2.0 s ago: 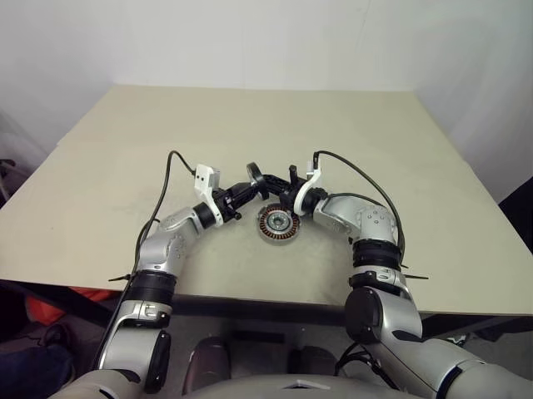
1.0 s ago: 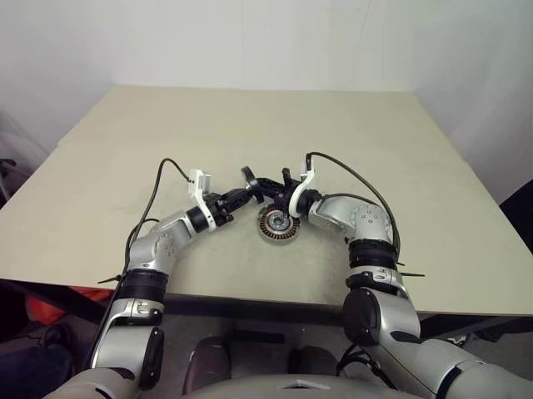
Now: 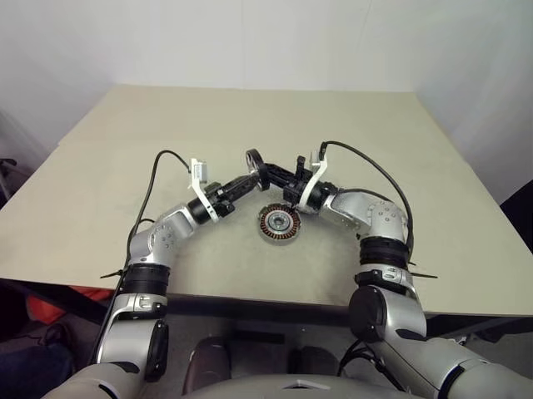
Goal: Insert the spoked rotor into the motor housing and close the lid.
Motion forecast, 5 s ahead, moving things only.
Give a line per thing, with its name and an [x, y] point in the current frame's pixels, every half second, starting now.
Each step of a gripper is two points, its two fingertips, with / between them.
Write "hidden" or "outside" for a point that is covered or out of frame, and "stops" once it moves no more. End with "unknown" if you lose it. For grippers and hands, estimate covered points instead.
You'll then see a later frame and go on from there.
spoked rotor: [257, 170] [260, 166] [260, 166] [241, 161] [241, 163] [262, 181] [284, 199] [286, 207] [288, 213] [288, 216] [289, 220]
motor housing with copper coils: [278, 224] [278, 224] [278, 224] [280, 224] [286, 224] stops
grey round lid: [305, 200] [305, 200] [305, 200] [306, 200] [311, 200] stops
left gripper: [259, 177]/[255, 174] [260, 174]/[256, 171] [260, 174]/[256, 171] [242, 170]/[238, 167] [240, 172]/[236, 168] [259, 187]/[259, 180] [277, 202]/[281, 193] [279, 209]/[285, 199] [281, 214]/[288, 204] [277, 205]/[278, 193] [273, 193]/[266, 179]
right gripper: [262, 165]/[263, 171] [266, 161]/[266, 169] [266, 161]/[266, 169] [245, 170]/[246, 177] [302, 139]/[305, 144] [324, 159]/[328, 162] [346, 180]/[351, 180] [347, 181]/[352, 181] [348, 183]/[353, 183] [326, 192]/[332, 191] [299, 205]/[305, 202]

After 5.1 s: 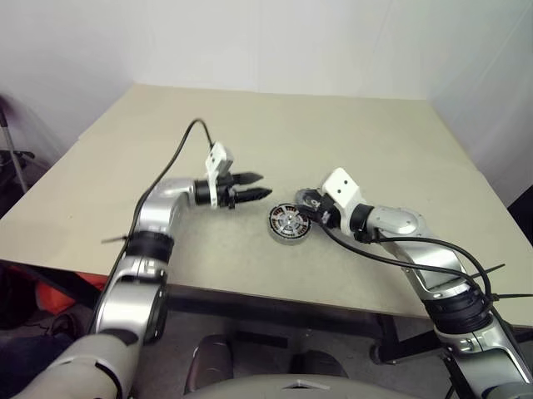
spoked rotor: [289, 220] [286, 220] [286, 221] [284, 221] [283, 220] [282, 221] [281, 221] [281, 220] [280, 219] [280, 219] [275, 217]
motor housing with copper coils: [289, 224] [286, 224] [286, 224] [284, 224] [283, 224] [282, 224] [281, 224] [281, 224] [280, 223] [280, 222] [275, 220]
left gripper: [272, 191]/[264, 176] [249, 189]/[236, 179] [242, 185]/[228, 177] [235, 184]/[221, 177] [231, 187]/[216, 179] [239, 196]/[224, 187] [243, 201]/[229, 193] [242, 202]/[228, 194] [241, 203]/[227, 195] [240, 204]/[226, 196] [239, 207]/[225, 199]
right gripper: [294, 208]/[300, 204] [276, 221]/[286, 210] [282, 210]/[291, 197] [277, 212]/[287, 200] [279, 222]/[287, 209] [290, 238]/[297, 219] [299, 251]/[304, 226] [294, 247]/[301, 221] [288, 242]/[298, 217] [283, 238]/[295, 212] [274, 234]/[286, 209]

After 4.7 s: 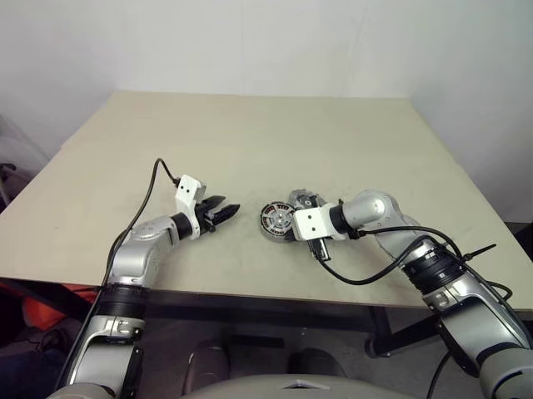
spoked rotor: [279, 219] [272, 216] [264, 208] [260, 203] [262, 203] [263, 203] [262, 202] stops
motor housing with copper coils: [279, 222] [272, 219] [264, 211] [260, 206] [262, 206] [263, 206] [262, 206] stops
grey round lid: [307, 203] [303, 203] [297, 201] hidden hidden [301, 203] [299, 202] [297, 197] [295, 186] [260, 195] [258, 195]
left gripper: [240, 204]/[226, 197] [239, 208]/[224, 201] [237, 210]/[222, 202] [236, 209]/[222, 201] [239, 207]/[225, 199] [244, 206]/[230, 198] [245, 209]/[231, 199] [243, 209]/[229, 199] [241, 209]/[227, 199] [217, 195]/[202, 189] [225, 199]/[210, 193]
right gripper: [282, 237]/[295, 211] [268, 232]/[280, 208] [254, 223]/[268, 203] [246, 213]/[257, 197] [274, 202]/[279, 199] [306, 200]/[312, 211] [308, 202]/[317, 221] [296, 186]/[307, 209] [286, 157]/[299, 182] [236, 173]/[255, 186] [242, 183]/[265, 177]

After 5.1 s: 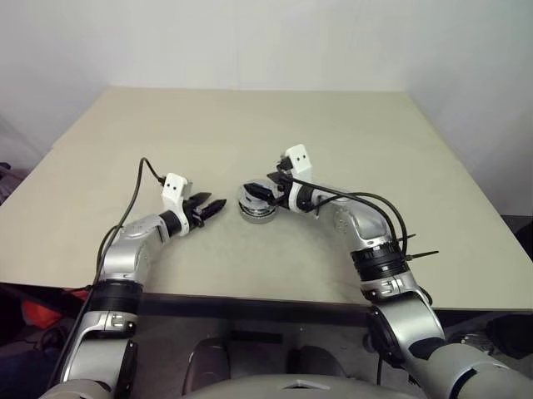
grey round lid: [258, 195] [257, 195] [257, 198] [261, 199] [263, 201] stops
left gripper: [227, 199]/[212, 194] [230, 205]/[215, 199] [225, 203]/[210, 197] [225, 203]/[210, 197] [225, 203]/[210, 197] [224, 205]/[209, 200] [224, 207]/[209, 201] stops
right gripper: [243, 185]/[266, 175] [242, 191]/[265, 181] [243, 199]/[263, 185] [248, 200]/[267, 185] [250, 203]/[268, 187] [248, 206]/[265, 189] stops

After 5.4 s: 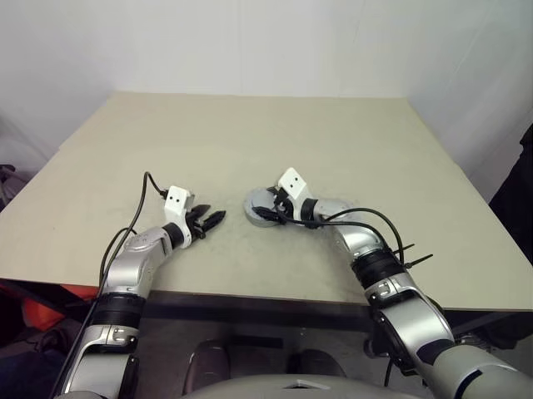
left gripper: [226, 211]/[211, 205] [231, 208]/[216, 203] [237, 203]/[224, 200] [243, 198]/[231, 196] [261, 196]/[253, 196] [266, 200]/[258, 201] [265, 198]/[258, 202] [261, 197]/[256, 204] [253, 196]/[250, 207] [247, 199]/[247, 210] [234, 199]/[232, 208]
right gripper: [252, 208]/[266, 190] [253, 209]/[268, 190] [255, 210]/[270, 190] [257, 210]/[272, 190] [257, 211]/[272, 191] [259, 212]/[278, 190] [278, 207]/[289, 201] [286, 203]/[294, 208] [273, 203]/[287, 214] [261, 204]/[276, 217] [267, 188]/[279, 204]

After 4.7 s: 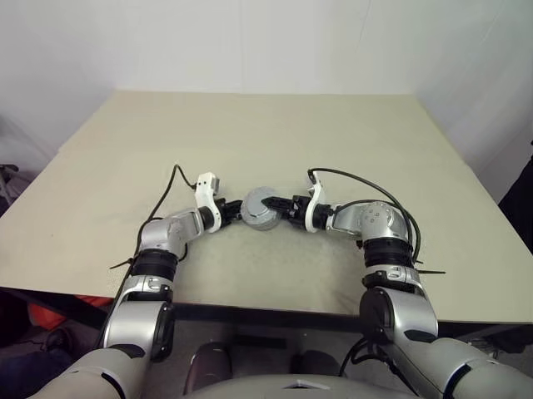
motor housing with copper coils: [261, 210] [269, 193] [254, 167] [247, 163] [242, 162] [242, 164] [243, 168] [198, 182] [158, 193] [156, 194] [154, 194]
grey round lid: [261, 205] [268, 188] [253, 161] [246, 157] [241, 156] [242, 158] [242, 163] [197, 177] [157, 188] [155, 189] [153, 189]
left gripper: [244, 202]/[247, 211] [227, 196]/[222, 205] [205, 180]/[201, 191] [215, 164]/[216, 182] [228, 149]/[233, 174] [236, 150]/[236, 170] [236, 154]/[236, 174] [191, 167]/[193, 186] [144, 176]/[147, 195] [138, 170]/[134, 186] [230, 190]/[210, 179]
right gripper: [261, 200]/[276, 214] [271, 180]/[281, 198] [257, 153]/[268, 173] [249, 149]/[262, 170] [242, 148]/[257, 169] [242, 151]/[257, 170] [242, 146]/[258, 173] [260, 139]/[275, 160] [258, 146]/[273, 165] [260, 159]/[276, 171] [288, 184]/[306, 168]

